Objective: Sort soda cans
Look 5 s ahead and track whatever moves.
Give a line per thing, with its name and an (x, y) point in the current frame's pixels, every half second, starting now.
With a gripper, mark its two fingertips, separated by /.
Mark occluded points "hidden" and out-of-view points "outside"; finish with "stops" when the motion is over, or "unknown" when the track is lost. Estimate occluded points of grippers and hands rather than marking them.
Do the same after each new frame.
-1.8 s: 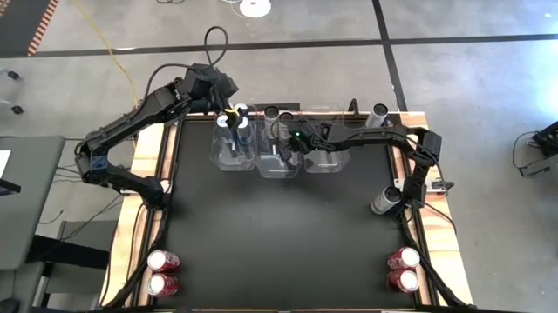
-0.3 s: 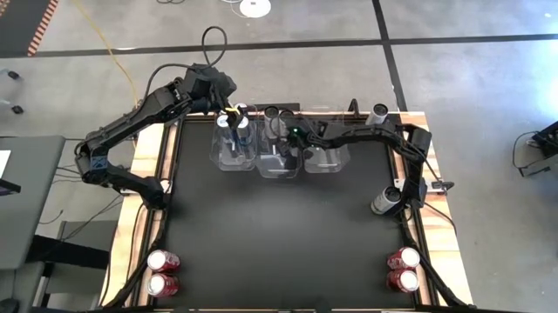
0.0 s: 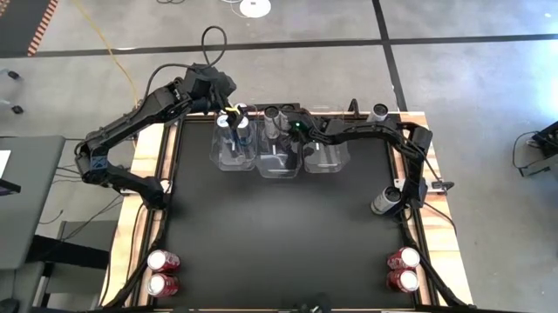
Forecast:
tall silver can with black top: (375, 120) (375, 120) (375, 120) (375, 120) (375, 120) (375, 120) (375, 120) (374, 119) (371, 118) (357, 114) (322, 108)
robot's left gripper: (237, 89)/(250, 108) (237, 85)/(251, 104) (244, 88)/(256, 107) (247, 89)/(259, 108) (248, 90)/(259, 110) (249, 91)/(259, 111) (247, 93)/(257, 114) (245, 98)/(254, 119) (243, 95)/(252, 117) (239, 95)/(249, 116) (238, 97)/(248, 117)
robot's right gripper: (287, 131)/(287, 131) (286, 136)/(290, 132) (333, 116)/(349, 112) (349, 111)/(371, 108) (365, 106)/(387, 108) (364, 110)/(385, 116) (367, 106)/(387, 114) (364, 109)/(383, 116) (367, 111)/(378, 115) (350, 105)/(364, 106) (309, 101)/(322, 97)

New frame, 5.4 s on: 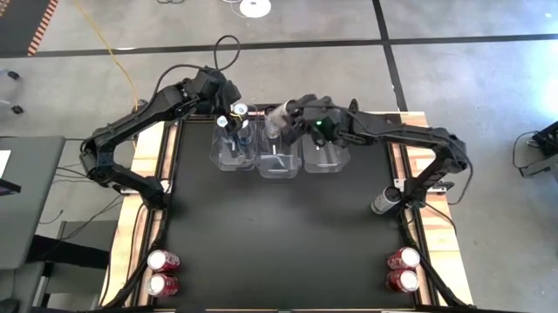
tall silver can with black top: (280, 116) (273, 139) (274, 143) (274, 140) stops
robot's right gripper: (283, 115)/(295, 107) (270, 141)/(278, 131) (270, 142)/(277, 132) (269, 137)/(280, 125) (267, 137)/(278, 125) (260, 129)/(272, 117) (262, 123)/(274, 111) (280, 135)/(291, 123) (282, 149)/(291, 142) (286, 136)/(288, 135) (281, 138)/(283, 136)

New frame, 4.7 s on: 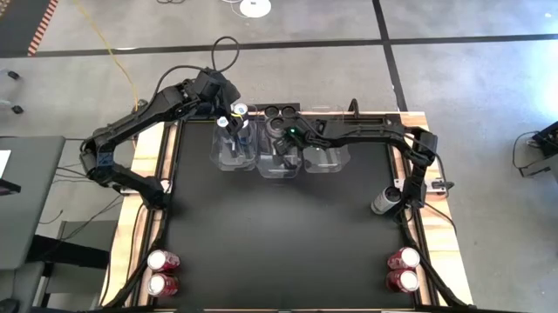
robot's left gripper: (236, 100)/(247, 119) (236, 100)/(247, 119) (234, 101)/(246, 120) (234, 101)/(246, 120) (233, 103)/(244, 122) (235, 105)/(244, 126) (247, 108)/(258, 128) (275, 121)/(289, 136) (285, 129)/(298, 146) (283, 129)/(294, 148) (282, 130)/(292, 150)
robot's right gripper: (283, 136)/(285, 135) (282, 139)/(284, 138) (280, 136)/(283, 134) (282, 136)/(285, 135) (289, 144)/(291, 142) (317, 146)/(320, 144) (353, 170)/(364, 159) (369, 178)/(377, 165) (381, 184)/(393, 177) (387, 196)/(402, 192) (387, 196)/(402, 192)

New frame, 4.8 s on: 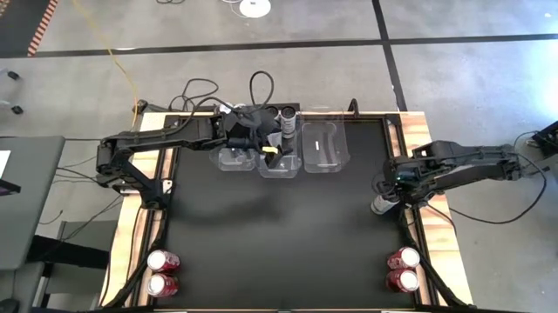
tall silver can with black top: (385, 200) (385, 200) (380, 199) (374, 197) (361, 190) (333, 168) (305, 146) (289, 140) stops
robot's left gripper: (282, 131)/(292, 150) (282, 130)/(292, 150) (282, 131)/(292, 150) (281, 133)/(291, 153) (262, 117)/(275, 137) (241, 113)/(256, 133) (234, 119)/(250, 137) stops
robot's right gripper: (387, 198)/(402, 194) (384, 194)/(399, 191) (381, 194)/(401, 190) (382, 196)/(399, 192) (364, 187)/(377, 182) (326, 164)/(336, 154) (301, 144)/(309, 132) (291, 142)/(296, 130) (286, 137)/(292, 124) (288, 137)/(294, 124) (291, 137)/(298, 121)

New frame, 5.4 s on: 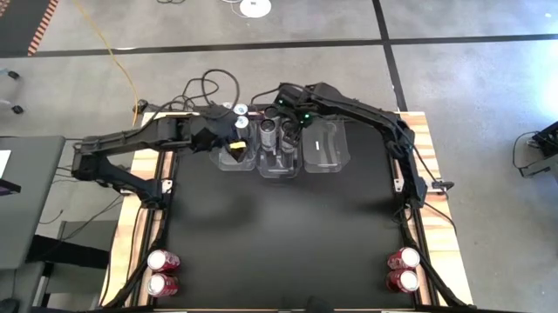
robot's left gripper: (234, 120)/(251, 137) (244, 124)/(258, 140) (246, 132)/(252, 141) (248, 135)/(249, 135) (259, 136)/(259, 136) (262, 134)/(262, 134) (256, 134)/(257, 135) (243, 151)/(245, 155) (216, 173)/(216, 177) (189, 217)/(190, 228) (156, 227)/(169, 236)
robot's right gripper: (290, 135)/(299, 118) (304, 112)/(317, 97) (310, 122)/(318, 114) (314, 127)/(315, 126) (312, 125)/(313, 125) (312, 125)/(312, 125) (311, 126)/(311, 126) (303, 137)/(303, 137) (294, 157)/(294, 157) (319, 160)/(320, 159) (320, 161)/(321, 159)

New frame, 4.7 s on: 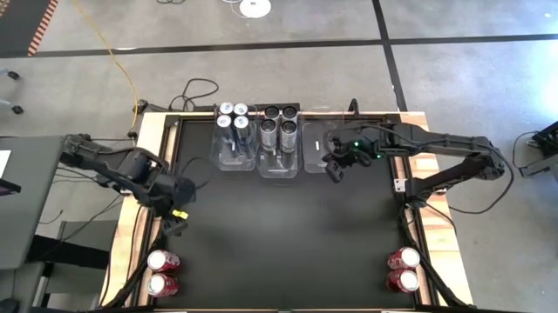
red soda can: (163, 261) (163, 261) (163, 261) (163, 262) (171, 260) (180, 256) (190, 252) (219, 233) (237, 232) (245, 214) (252, 211)
robot's left gripper: (174, 225)/(178, 236) (147, 232)/(166, 242) (151, 243)/(172, 256) (151, 255)/(168, 268) (151, 258)/(164, 269) (158, 256)/(171, 266) (179, 245)/(193, 252) (206, 231)/(220, 234) (225, 229)/(239, 231) (234, 208)/(247, 216) (251, 203)/(260, 216)
robot's right gripper: (322, 160)/(323, 158) (318, 161)/(319, 159) (315, 164)/(316, 162) (316, 166)/(317, 164) (316, 167)/(317, 165) (316, 166)/(317, 165) (316, 166)/(317, 165) (317, 167)/(318, 165) (319, 169)/(320, 167) (321, 171)/(321, 170) (323, 176)/(324, 174)

